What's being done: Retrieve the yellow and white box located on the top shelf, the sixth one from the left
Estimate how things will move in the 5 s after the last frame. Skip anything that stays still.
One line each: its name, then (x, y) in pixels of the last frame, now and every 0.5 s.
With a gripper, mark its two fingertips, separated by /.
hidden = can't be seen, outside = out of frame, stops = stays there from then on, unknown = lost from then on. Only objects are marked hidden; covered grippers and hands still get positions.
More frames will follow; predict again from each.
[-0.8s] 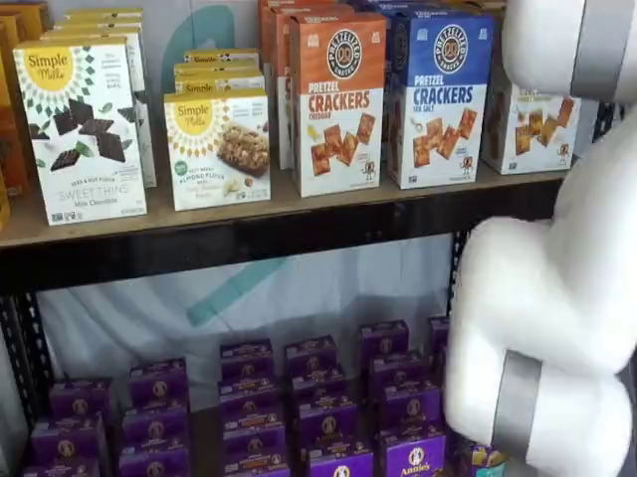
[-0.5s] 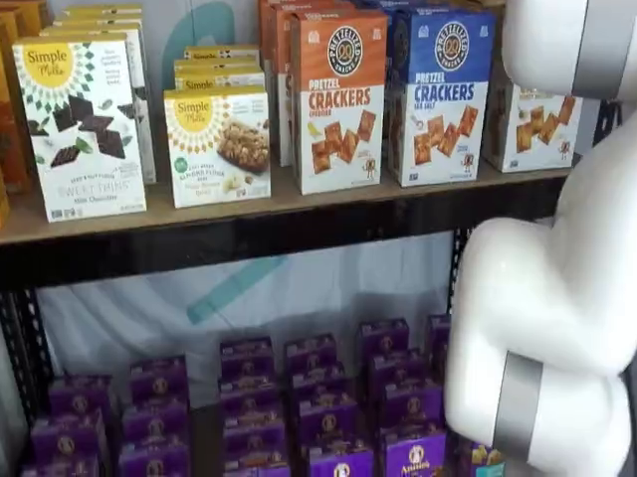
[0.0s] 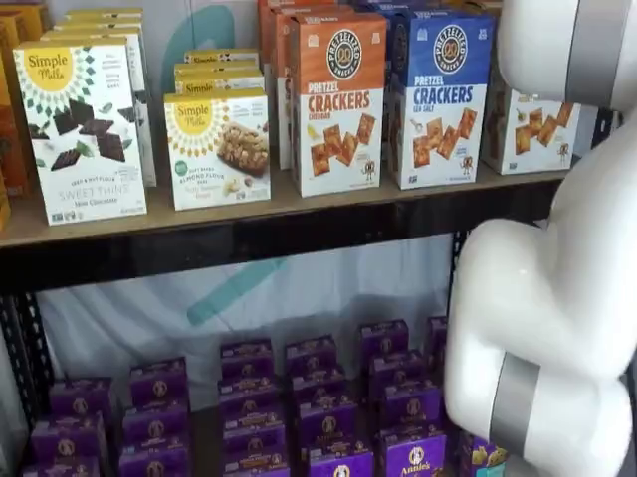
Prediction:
yellow and white pretzel cracker box: (536, 91) (536, 91) (536, 91) (536, 91) (536, 91) (536, 91) (536, 91) (536, 91) (539, 91) (546, 90) (554, 89)
robot gripper: (521, 65)/(624, 63) (519, 66)/(621, 64) (518, 67)/(618, 65) (515, 64)/(611, 62) (510, 59)/(603, 57) (506, 58)/(596, 56) (508, 58)/(590, 56) (509, 58)/(584, 56) (512, 58)/(586, 56) (518, 56)/(593, 54) (526, 55)/(604, 53)

